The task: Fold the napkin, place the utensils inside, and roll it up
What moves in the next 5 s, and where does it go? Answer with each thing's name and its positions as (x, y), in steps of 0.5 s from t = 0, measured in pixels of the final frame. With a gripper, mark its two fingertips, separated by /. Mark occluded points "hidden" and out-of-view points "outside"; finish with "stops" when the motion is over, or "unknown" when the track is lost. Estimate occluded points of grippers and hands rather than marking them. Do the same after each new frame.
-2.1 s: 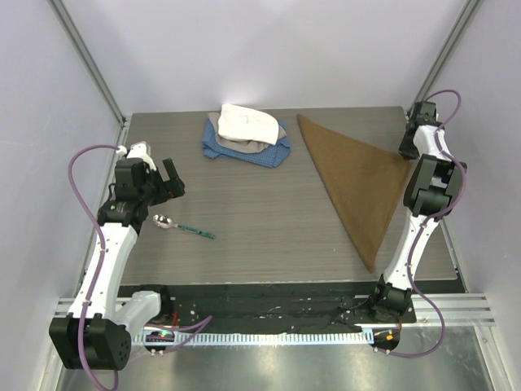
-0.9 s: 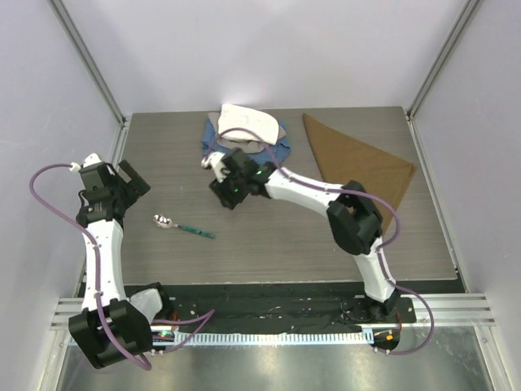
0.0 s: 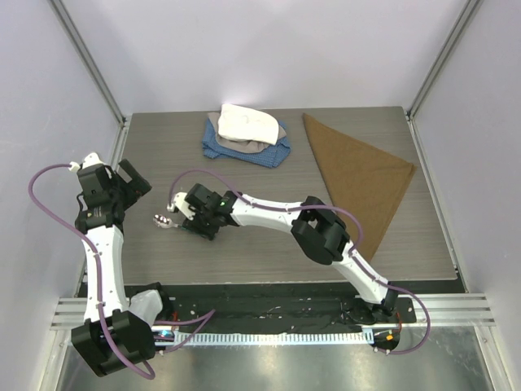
spoon with green handle: (184, 227) (184, 227) (225, 211) (316, 171) (335, 172) (332, 175) (337, 174) stops
robot's left gripper: (123, 200)/(147, 182) (125, 200)/(148, 182) (127, 199)/(150, 181) (129, 199)/(152, 181) (131, 199)/(154, 181) (132, 198)/(154, 181) (133, 198)/(155, 180) (134, 198)/(156, 180) stops
robot's right gripper: (203, 236)/(207, 225) (204, 233)/(205, 231) (241, 223)/(243, 221) (317, 185)/(319, 184) (338, 190)/(340, 190) (337, 192)/(339, 192) (342, 189)/(344, 189) (342, 189)/(346, 188) (333, 154)/(345, 153) (312, 140)/(320, 138) (305, 144)/(312, 142)

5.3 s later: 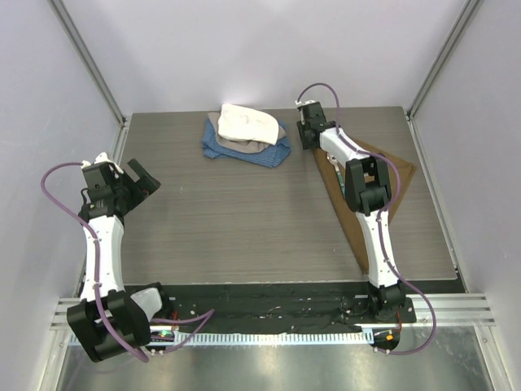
brown cloth napkin: (361, 186) (361, 186) (361, 186) (361, 192) (359, 201) (327, 206) (302, 211) (296, 212) stops
spoon with green handle: (338, 174) (338, 174) (338, 174) (337, 181) (331, 203) (311, 215) (288, 224) (279, 226) stops
robot's left gripper: (137, 200)/(159, 182) (138, 200)/(159, 182) (138, 200)/(159, 182) (141, 198)/(161, 181) (149, 197)/(170, 181) (158, 216)/(175, 197) (173, 232)/(186, 214) (181, 235)/(191, 220) (184, 227)/(191, 216) (184, 219)/(190, 210) (186, 213)/(190, 206)
robot's right gripper: (306, 145)/(314, 143) (308, 145)/(312, 143) (311, 143)/(311, 143) (312, 162)/(312, 162) (291, 192)/(291, 192) (262, 210)/(262, 210) (232, 226)/(232, 226) (221, 227)/(226, 223) (220, 225)/(227, 219) stops

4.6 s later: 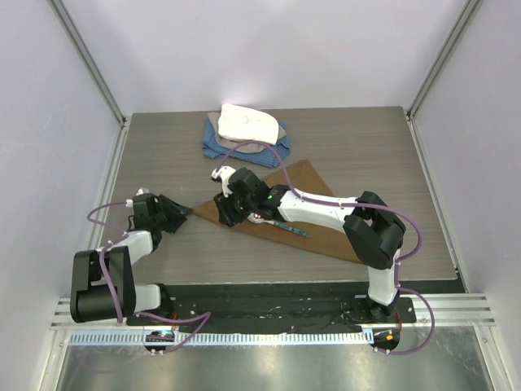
robot's left gripper: (184, 217)/(190, 209) (186, 212)/(190, 206) (189, 209)/(190, 209) (182, 212)/(182, 212) (198, 204)/(198, 204) (258, 202)/(258, 202) (280, 218)/(280, 218) (292, 230)/(292, 230) (294, 232)/(295, 233) (288, 223)/(303, 231) (238, 192)/(256, 192)
robot's right gripper: (220, 222)/(227, 215) (221, 222)/(228, 215) (221, 221)/(228, 215) (239, 221)/(247, 215) (267, 206)/(276, 203) (286, 193)/(296, 191) (288, 194)/(299, 193) (289, 194)/(299, 193) (292, 196)/(303, 195) (305, 196)/(318, 197) (304, 206)/(316, 206)

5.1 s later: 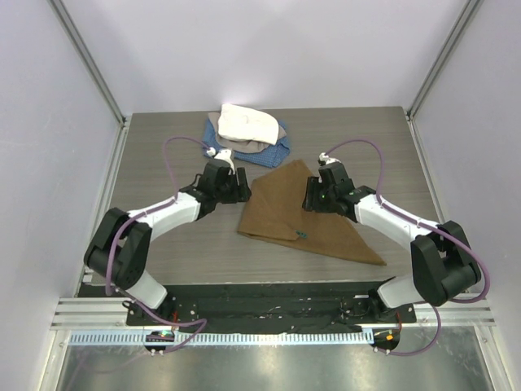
brown cloth napkin: (301, 217) (301, 217) (301, 217) (299, 216) (286, 218) (272, 221) stops
spoon with green handle: (276, 225) (276, 225) (276, 225) (275, 224) (262, 226) (250, 230) stops
robot's left gripper: (235, 194)/(251, 193) (240, 200)/(250, 199) (248, 202)/(250, 202) (246, 202)/(246, 202) (230, 201)/(230, 201) (217, 206)/(222, 205) (191, 168)/(220, 163) (180, 186)/(210, 185) stops
robot's right gripper: (303, 206)/(316, 206) (301, 207)/(313, 208) (301, 207)/(313, 208) (301, 208)/(313, 208) (288, 208)/(300, 208) (272, 211)/(284, 211) (327, 232)/(342, 238) (344, 257)/(356, 265) (345, 259)/(356, 267) stops

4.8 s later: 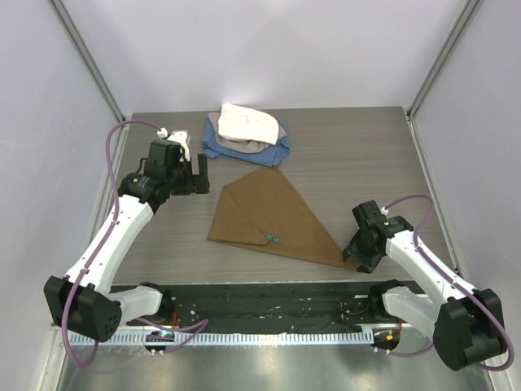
brown cloth napkin: (272, 221) (272, 220) (271, 220) (270, 219) (262, 215) (255, 213) stops
robot's right gripper: (346, 260)/(358, 269) (345, 261)/(357, 271) (346, 264)/(354, 270) (346, 254)/(347, 254) (306, 215)/(308, 216) (257, 210)/(258, 210) (239, 211)/(240, 211) (230, 217)/(232, 216) (226, 217)/(227, 217) (233, 207)/(234, 207) (220, 216)/(226, 214)

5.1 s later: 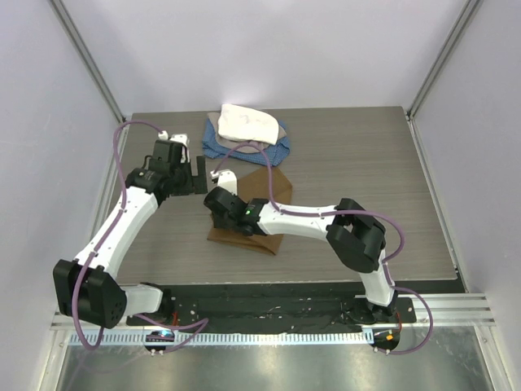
robot's left gripper: (176, 189)/(205, 187) (178, 202)/(204, 193) (184, 222)/(207, 209) (191, 225)/(212, 211) (196, 228)/(215, 216) (204, 234)/(216, 225) (216, 232)/(217, 231) (218, 228)/(219, 227) (216, 229)/(217, 229) stops
robot's right gripper: (215, 218)/(224, 215) (221, 216)/(234, 212) (234, 215)/(238, 214) (229, 221)/(231, 220) (227, 230)/(228, 230) (226, 233)/(228, 232) (227, 228)/(236, 223) (222, 244)/(237, 225) (220, 247)/(234, 228) (215, 240)/(229, 223) (235, 236)/(250, 222)

